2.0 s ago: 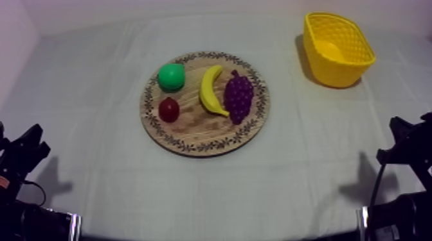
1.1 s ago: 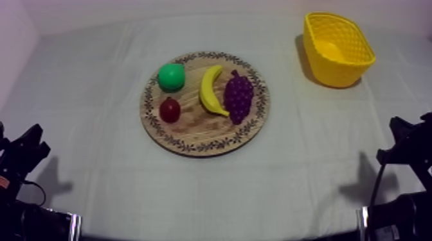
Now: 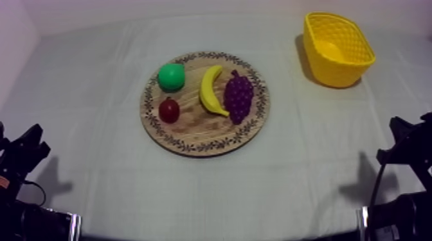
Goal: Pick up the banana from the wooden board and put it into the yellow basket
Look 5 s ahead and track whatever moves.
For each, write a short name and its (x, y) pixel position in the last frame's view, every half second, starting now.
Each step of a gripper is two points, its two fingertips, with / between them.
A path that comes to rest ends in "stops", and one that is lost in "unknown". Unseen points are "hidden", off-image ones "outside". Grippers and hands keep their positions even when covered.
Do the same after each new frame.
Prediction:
robot's right gripper: (391, 118)/(391, 118) (391, 118)/(391, 118) (391, 116)/(391, 116) (405, 68)/(406, 68) outside outside outside outside outside (201, 12)/(211, 10) (183, 22)/(229, 11)

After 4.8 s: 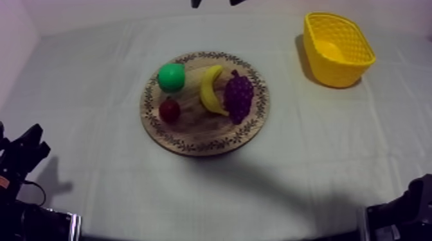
yellow banana: (211, 92) (211, 92) (211, 92) (211, 92) (211, 92) (211, 92) (218, 89) (225, 74) (257, 34) (318, 5) (344, 12)
purple grape bunch: (238, 97) (238, 97) (238, 97) (238, 97) (238, 97) (238, 97) (247, 83) stops
robot's right gripper: (185, 18)/(222, 10) (182, 28)/(230, 15) (184, 35)/(227, 24) (186, 59)/(223, 50) (185, 82)/(218, 73) (185, 88)/(216, 80) (192, 89)/(206, 85) (197, 78)/(211, 74) (216, 29)/(233, 26) outside outside

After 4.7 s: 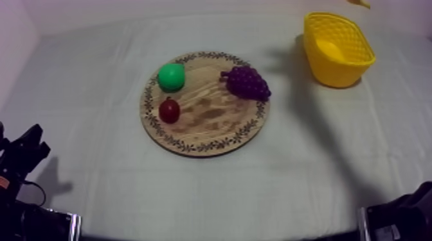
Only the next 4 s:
yellow banana: (344, 0) (345, 20) (345, 40) (339, 47) (334, 53) stops
robot's right gripper: outside outside (318, 28)/(330, 29) (309, 41)/(332, 42) (348, 12)/(354, 13) (395, 18)/(395, 18) (395, 88)/(395, 88) (391, 116)/(392, 115) (391, 117)/(391, 117)

